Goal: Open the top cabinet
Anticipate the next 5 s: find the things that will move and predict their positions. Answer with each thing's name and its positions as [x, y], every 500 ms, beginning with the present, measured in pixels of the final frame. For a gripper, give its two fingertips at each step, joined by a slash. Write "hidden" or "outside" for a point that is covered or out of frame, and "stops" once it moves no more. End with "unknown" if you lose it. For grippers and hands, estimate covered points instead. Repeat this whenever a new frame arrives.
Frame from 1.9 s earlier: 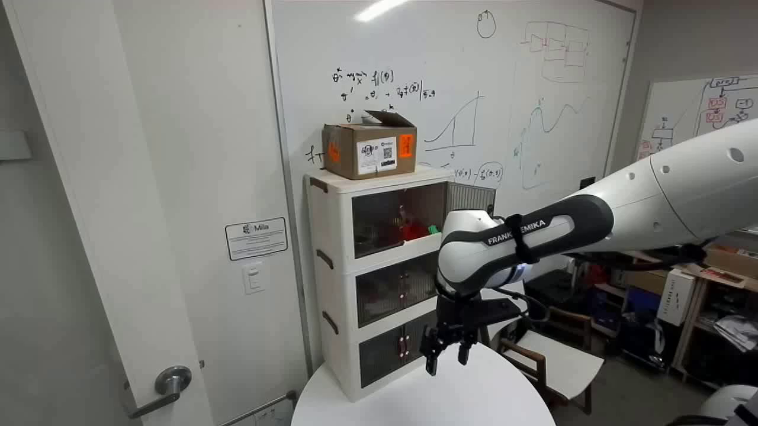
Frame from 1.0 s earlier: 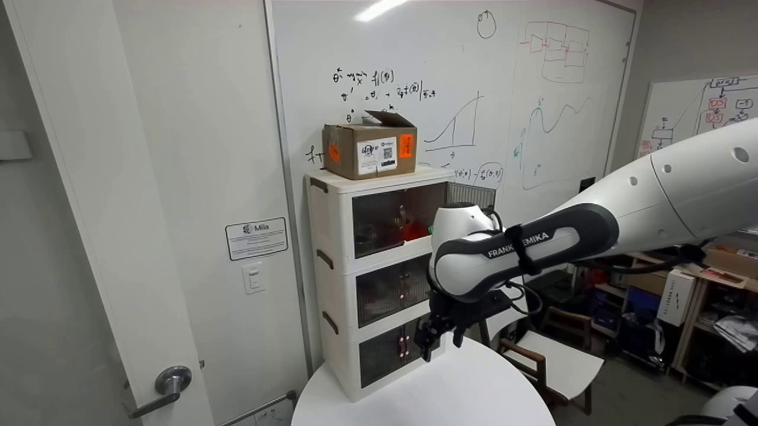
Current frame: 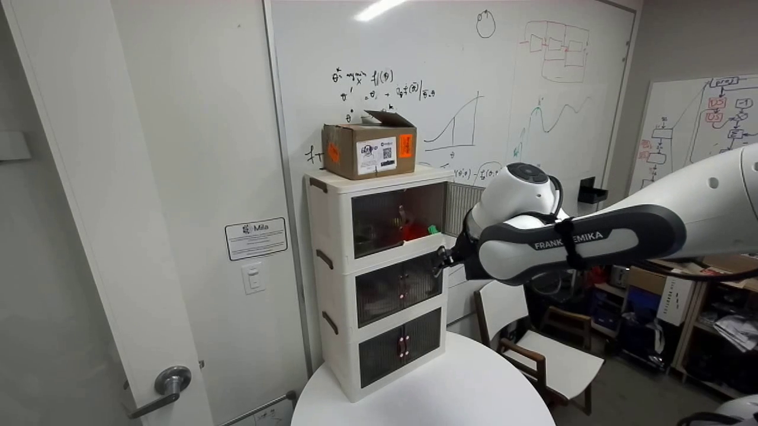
gripper: [466, 272]/[435, 273] [467, 273]/[436, 273] [481, 247]/[450, 248] [478, 214]/[449, 218] [460, 210]/[431, 209] [451, 221]/[424, 216] [442, 221]/[415, 213] [453, 218]/[426, 210] [449, 222]/[422, 215] [440, 220]/[413, 214] [432, 219]/[406, 215]

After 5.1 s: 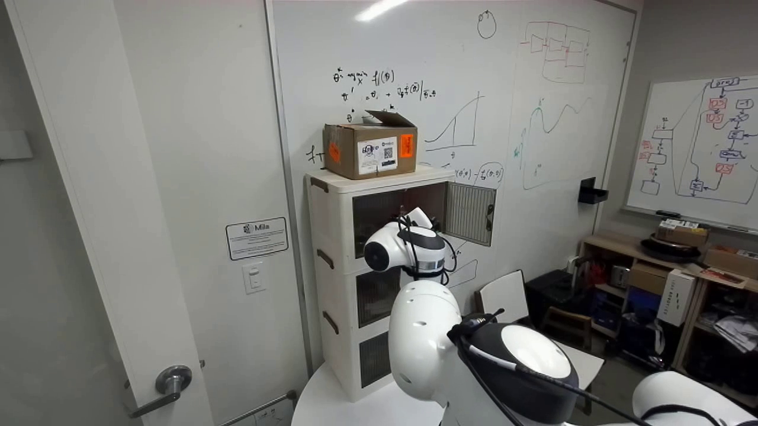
gripper: [431, 219]/[405, 215] [424, 220]/[399, 217] [423, 219]/[399, 217] [417, 218]/[401, 217] [406, 218]/[404, 217] [407, 219]/[406, 219] [412, 222]/[409, 222] [417, 216]/[400, 214] [419, 214]/[392, 209] [419, 208]/[391, 202] [423, 201]/[394, 194]

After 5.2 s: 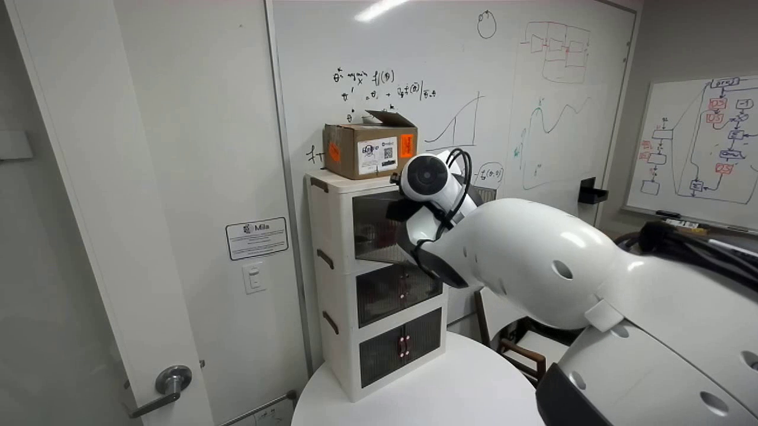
gripper: [429, 189]/[400, 182] [436, 175]/[406, 170] [429, 182]/[399, 179] [418, 189]/[388, 187] [401, 197]/[373, 195] [410, 209]/[383, 212] [442, 204]/[421, 216] [428, 206]/[415, 222] [414, 209]/[403, 224] [402, 212]/[388, 224] [387, 219]/[370, 229]

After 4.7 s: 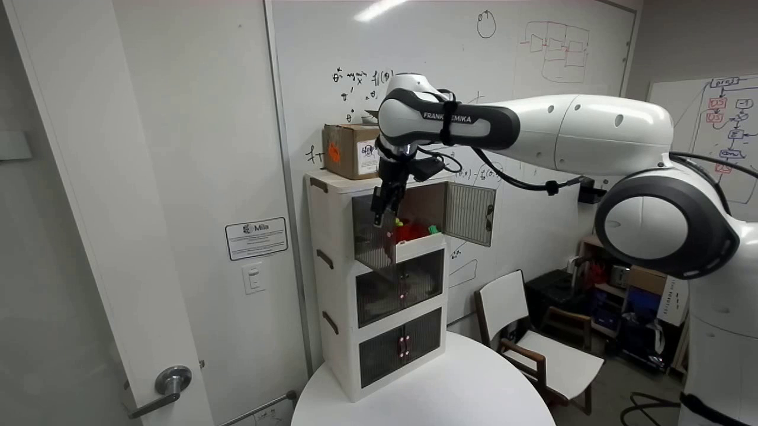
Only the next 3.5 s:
gripper: [395, 215]/[380, 226] [384, 220]/[366, 229] [403, 188]/[383, 192] [445, 178]/[423, 185] [466, 225]/[443, 237] [488, 265]/[465, 278] [490, 284]/[466, 295] [490, 284]/[466, 295]

